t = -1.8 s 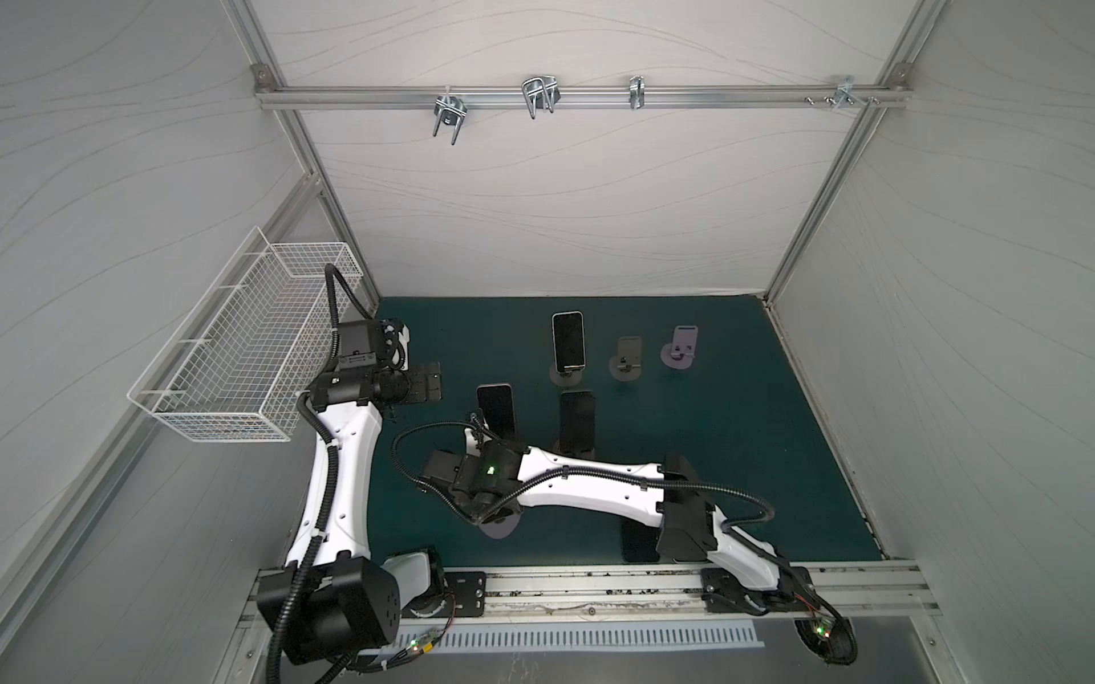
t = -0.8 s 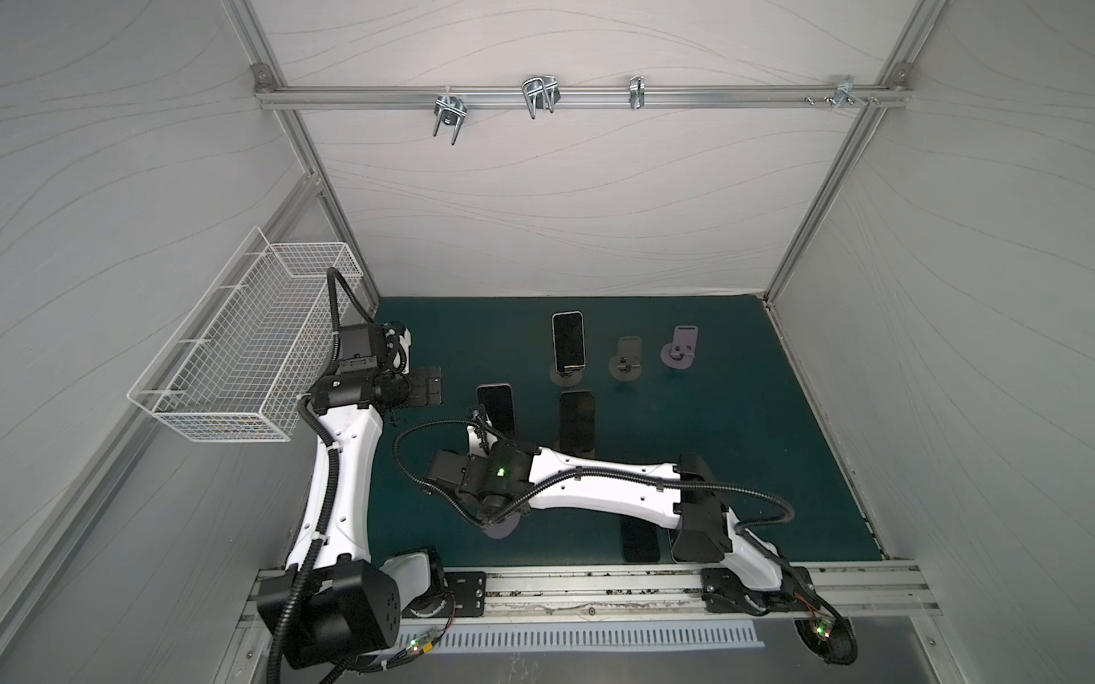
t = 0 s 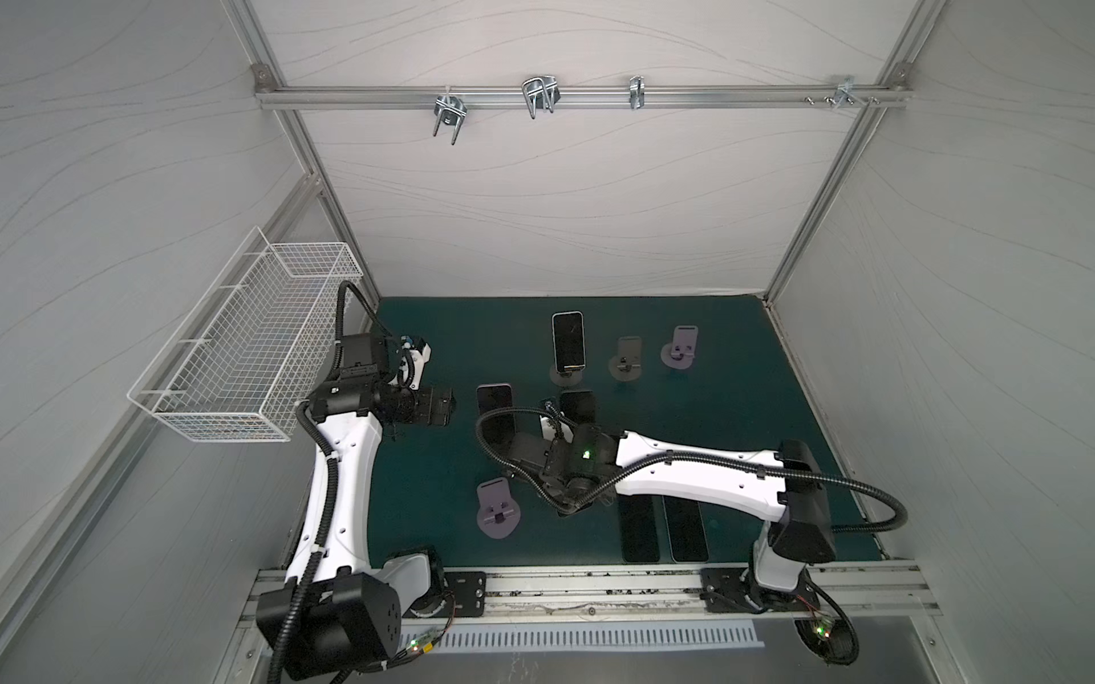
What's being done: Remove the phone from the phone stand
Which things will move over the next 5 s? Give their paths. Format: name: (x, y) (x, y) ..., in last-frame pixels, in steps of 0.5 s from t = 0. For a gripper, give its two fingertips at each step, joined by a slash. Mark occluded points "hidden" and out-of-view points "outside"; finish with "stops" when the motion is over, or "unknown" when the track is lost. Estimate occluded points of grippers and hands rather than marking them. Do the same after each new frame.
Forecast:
black phone with light rim: (536, 457) (572, 484) (598, 509) (598, 519) (600, 524) (647, 485) (677, 447) stops
left gripper: (455, 393)/(450, 421) (462, 406)/(453, 433) (467, 416)/(455, 443) (467, 417)/(455, 444) (467, 419)/(455, 446) (468, 422)/(455, 449) (470, 431)/(456, 457) (469, 456)/(452, 482) (467, 475)/(448, 501) stops
right gripper: (534, 439)/(524, 470) (560, 467)/(578, 481) (578, 491)/(619, 491) (578, 498)/(619, 498) (580, 502)/(621, 502) (629, 462)/(669, 463) (658, 427)/(696, 427) stops

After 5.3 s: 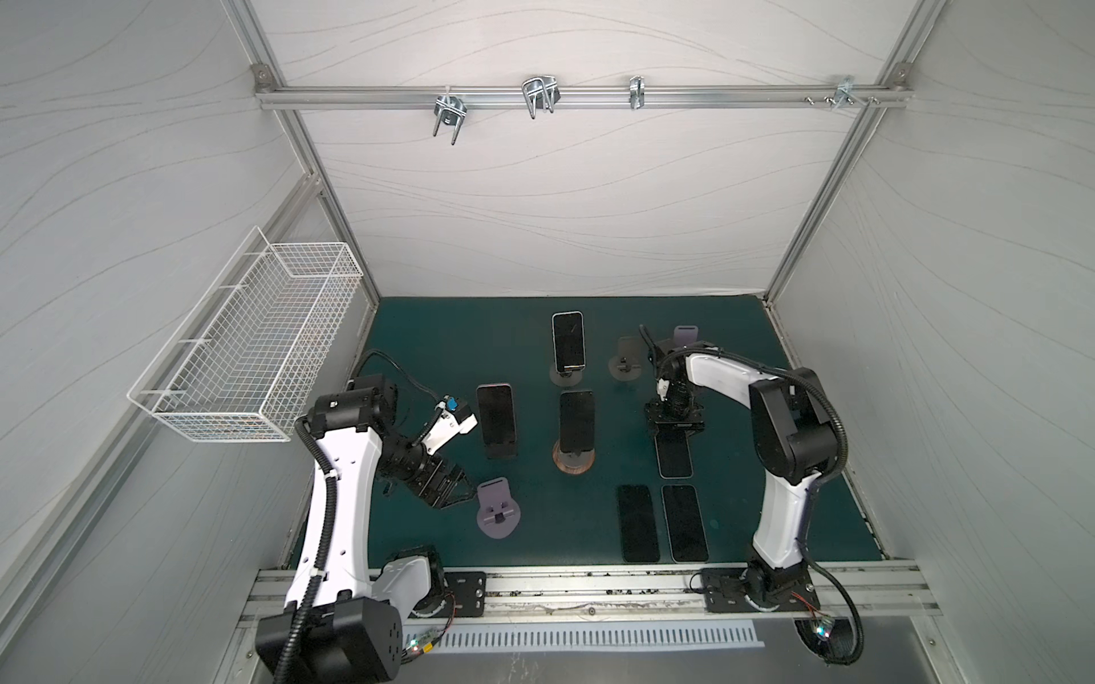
purple phone stand: (498, 510) (498, 510) (498, 510) (498, 510) (497, 500) (495, 478) (501, 417) (502, 338) (503, 327) (512, 347) (515, 354)
left gripper: (469, 482)/(450, 508) (472, 491)/(452, 516) (477, 496)/(457, 520) (486, 495)/(470, 514) (489, 483)/(482, 494) (487, 463)/(481, 473) (489, 406)/(485, 416) (490, 327)/(488, 337) (497, 314)/(495, 324) (508, 334)/(505, 343) (515, 339)/(510, 351)
right gripper: (654, 429)/(690, 429) (650, 427)/(691, 429) (648, 407)/(650, 381) (664, 407)/(664, 376) (669, 411)/(667, 378) (673, 412)/(672, 379) (682, 409)/(682, 376) (691, 410)/(691, 377) (692, 425)/(692, 394) (697, 431)/(697, 400) (697, 434)/(696, 403)

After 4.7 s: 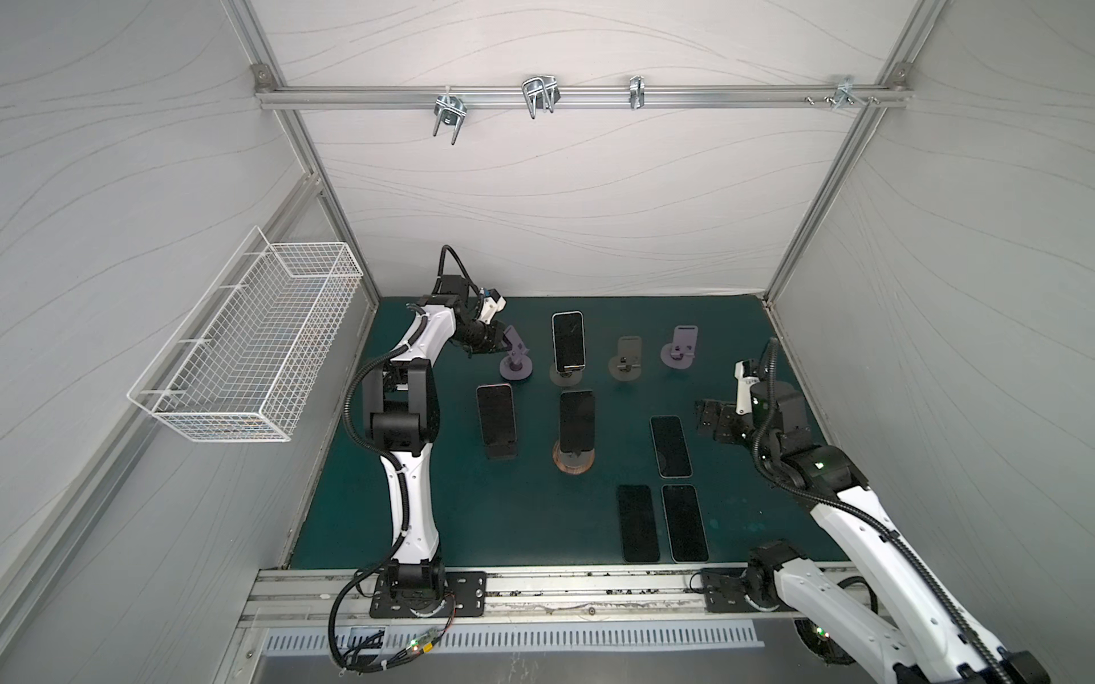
left gripper: (512, 340)/(508, 349) (516, 339)/(511, 352) (493, 321)/(491, 340) (488, 335)/(487, 361) (496, 359)/(496, 393) (514, 364)/(514, 399) (526, 369)/(524, 403) (527, 381)/(520, 407) (520, 402)/(488, 406) (516, 402)/(480, 405) (515, 400)/(478, 403)
right gripper: (698, 433)/(698, 402) (696, 434)/(695, 403) (678, 431)/(677, 399) (669, 420)/(670, 387) (666, 407)/(670, 374) (674, 409)/(676, 377) (681, 412)/(683, 381) stops

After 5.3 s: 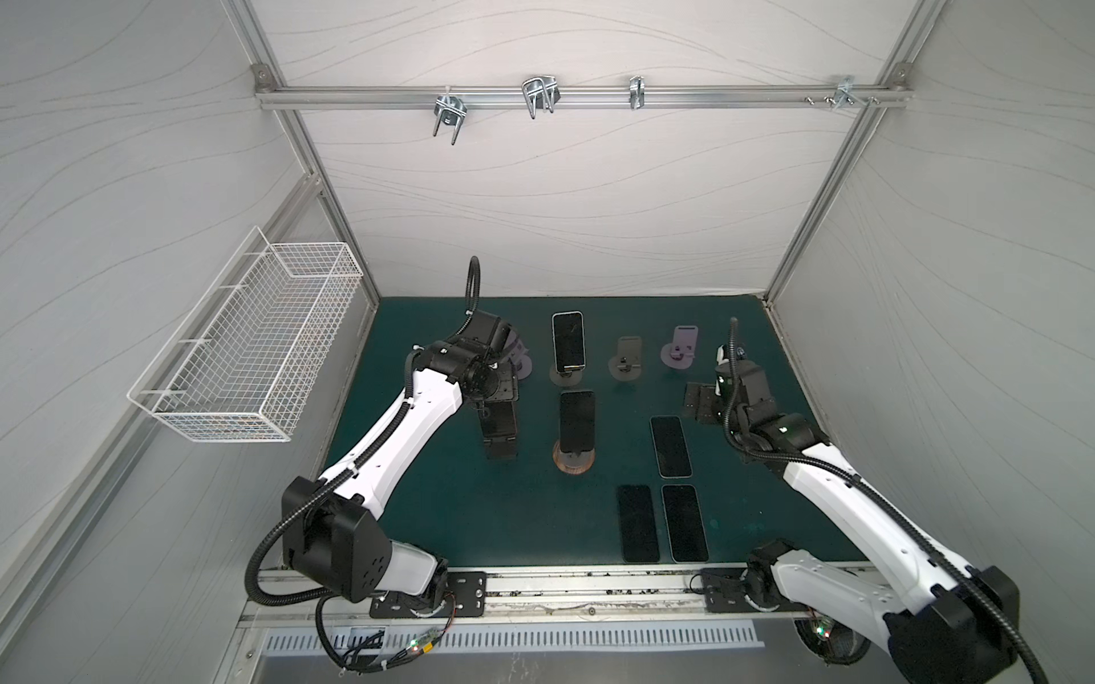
black phone with silver rim: (496, 409) (501, 422) (513, 427) (570, 421) (613, 425) (625, 432) (628, 439) (631, 446) (630, 449) stops
left gripper: (515, 397)/(477, 400) (518, 404)/(481, 409) (530, 407)/(493, 412) (590, 404)/(549, 404) (633, 414)/(595, 409) (645, 423)/(608, 418) (648, 430)/(612, 427) stops
right gripper: (683, 414)/(686, 383) (678, 405)/(683, 373) (678, 412)/(679, 380) (690, 407)/(695, 374) (712, 410)/(720, 379) (721, 418)/(731, 388) (725, 427)/(735, 396) (729, 432)/(737, 402) stops

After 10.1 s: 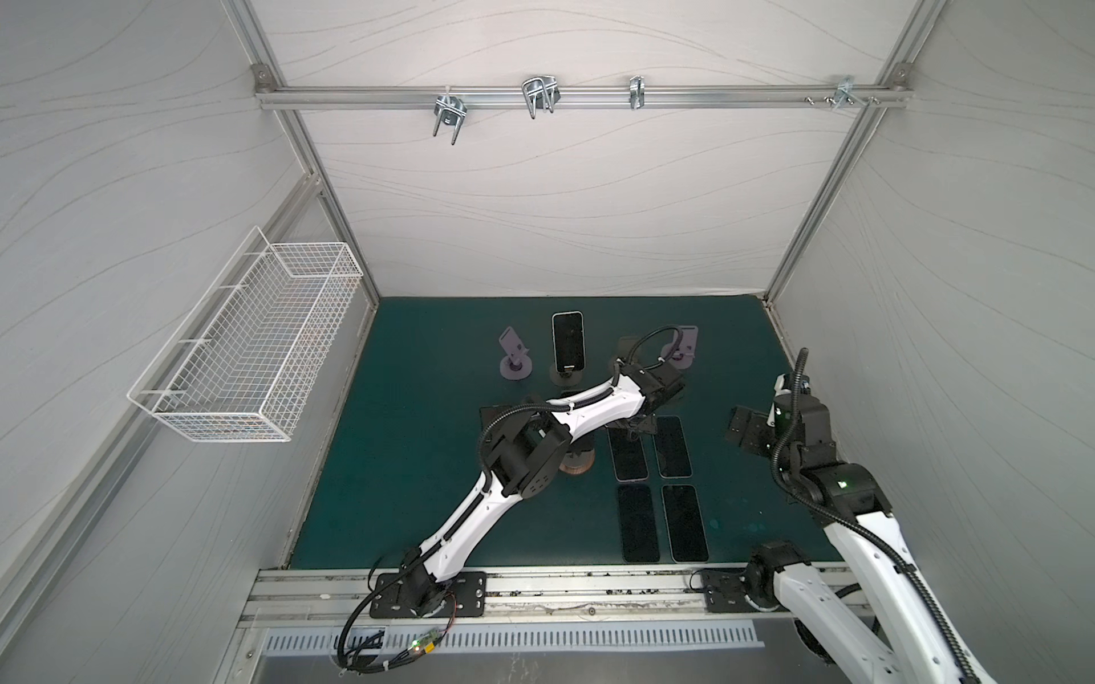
left gripper: (655, 431)/(616, 426) (665, 418)/(629, 412) (622, 395)/(595, 399) (566, 369)/(550, 387) (509, 344)/(505, 375) (480, 358)/(480, 388) (462, 371)/(462, 400) (457, 374)/(457, 403) (453, 374)/(454, 402) stops
right gripper: (724, 439)/(732, 407) (727, 442)/(734, 408) (706, 438)/(710, 404) (680, 432)/(680, 397) (654, 425)/(649, 391) (596, 431)/(594, 395) (560, 437)/(558, 402) (556, 431)/(581, 415) (557, 426)/(592, 419) (558, 422)/(595, 421) (556, 416)/(593, 414)

